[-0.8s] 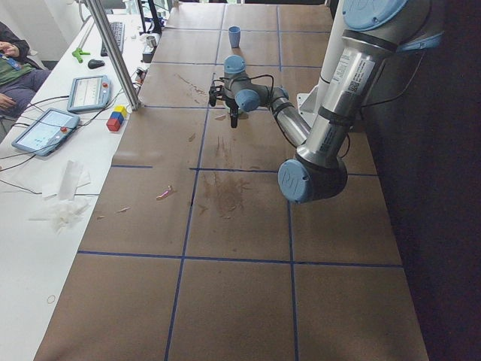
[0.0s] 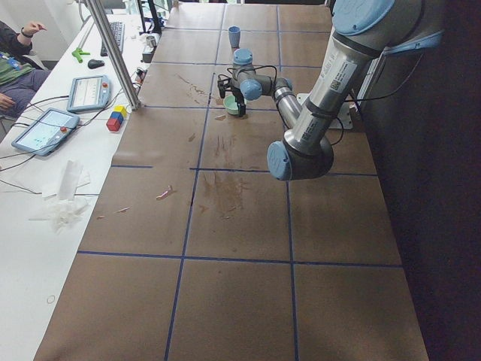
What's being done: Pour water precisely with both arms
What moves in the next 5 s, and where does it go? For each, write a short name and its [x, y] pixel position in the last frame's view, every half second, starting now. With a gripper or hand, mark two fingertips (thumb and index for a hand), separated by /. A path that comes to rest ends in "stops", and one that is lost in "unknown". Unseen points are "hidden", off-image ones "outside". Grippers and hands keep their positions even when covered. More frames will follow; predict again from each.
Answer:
light green cup: [233, 105] [233, 105] [233, 105] [232, 104] [230, 100] [228, 97] [222, 107] [214, 126] hidden hidden hidden
human hand on the right: [38, 29]/[46, 28] [44, 27]/[52, 28] [50, 26]/[58, 28] [48, 26]/[54, 29] [29, 28]/[31, 31] [9, 30]/[8, 33] [2, 32]/[0, 35] [2, 35]/[0, 37] stops
human hand on the left: [10, 98]/[15, 103] [10, 98]/[15, 103] [10, 98]/[16, 103] [11, 95]/[16, 100] [12, 86]/[16, 92] [12, 77]/[16, 83] outside outside outside outside outside
robot's left gripper: [241, 117]/[238, 103] [242, 115]/[237, 102] [242, 117]/[237, 106] [241, 116]/[239, 110] [240, 114]/[240, 113] [237, 107]/[237, 106] [229, 111]/[229, 110] [222, 134]/[222, 133] [220, 166]/[220, 165] [224, 195]/[224, 195] [222, 214]/[222, 214]

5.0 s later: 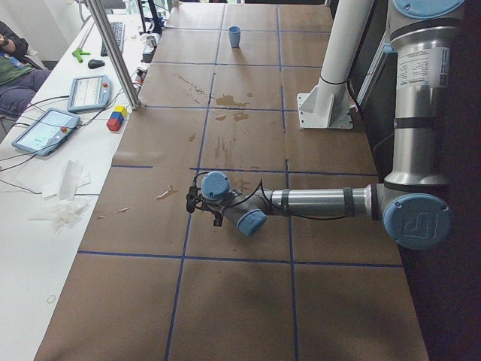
robot's left gripper: [221, 215]/[222, 214] [221, 216]/[221, 216] [225, 213]/[225, 212] [227, 213]/[227, 212] [224, 214]/[226, 202] [216, 219]/[220, 198] [206, 239]/[213, 216] [203, 244]/[211, 221] [208, 257]/[214, 232] [210, 260]/[216, 234] [213, 260]/[219, 234]

